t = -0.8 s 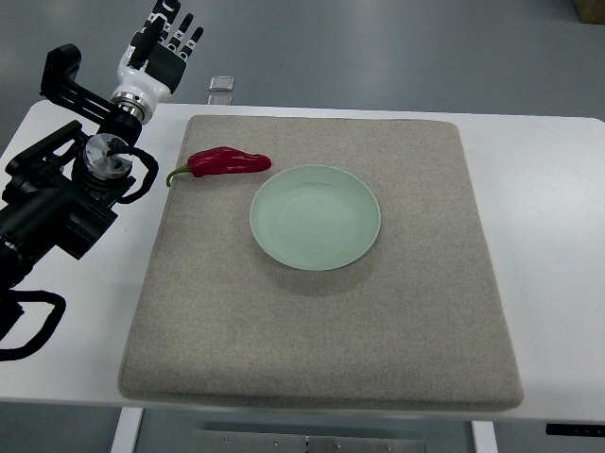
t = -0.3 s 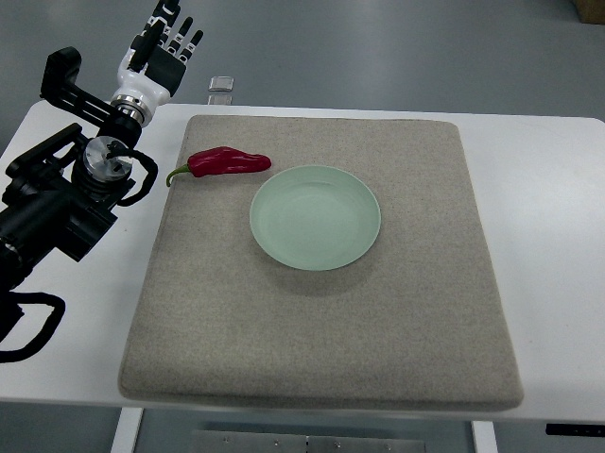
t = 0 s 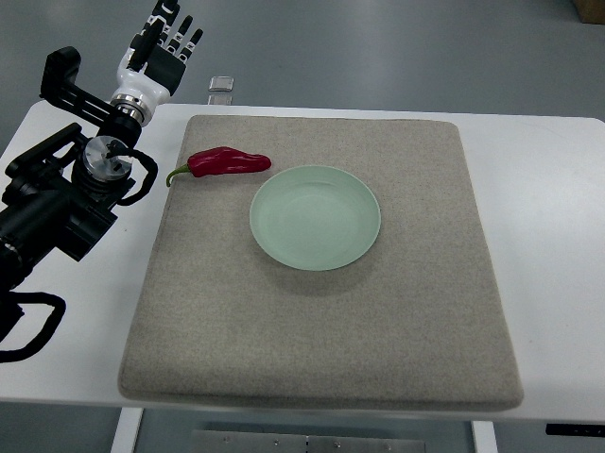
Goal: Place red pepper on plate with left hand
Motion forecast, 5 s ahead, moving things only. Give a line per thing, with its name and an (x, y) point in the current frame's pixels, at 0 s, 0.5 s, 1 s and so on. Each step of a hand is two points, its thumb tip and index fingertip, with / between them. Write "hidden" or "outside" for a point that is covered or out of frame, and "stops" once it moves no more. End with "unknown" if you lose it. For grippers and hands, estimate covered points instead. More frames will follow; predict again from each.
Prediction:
left robot hand: (172, 1)/(162, 1) (173, 2)/(162, 5) (182, 6)/(166, 7) (216, 36)/(196, 18) (246, 96)/(235, 53) (236, 146)/(246, 95) (231, 177)/(255, 129) (230, 187)/(257, 141) (228, 187)/(256, 143) (229, 180)/(250, 152) (230, 168)/(248, 150)

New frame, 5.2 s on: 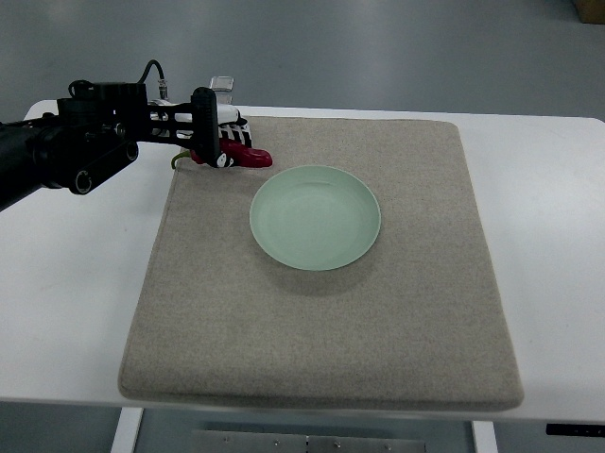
red chili pepper: (228, 155) (285, 160) (318, 186) (320, 193) stops
left robot hand: (230, 163)/(250, 146) (286, 173)/(307, 155) (317, 202)/(341, 187) (317, 208)/(343, 191) (313, 206)/(344, 180) (276, 162)/(299, 123) (237, 130)/(249, 60) (225, 69)/(195, 22) (216, 32)/(182, 3) (199, 31)/(170, 12) (195, 29)/(167, 13)

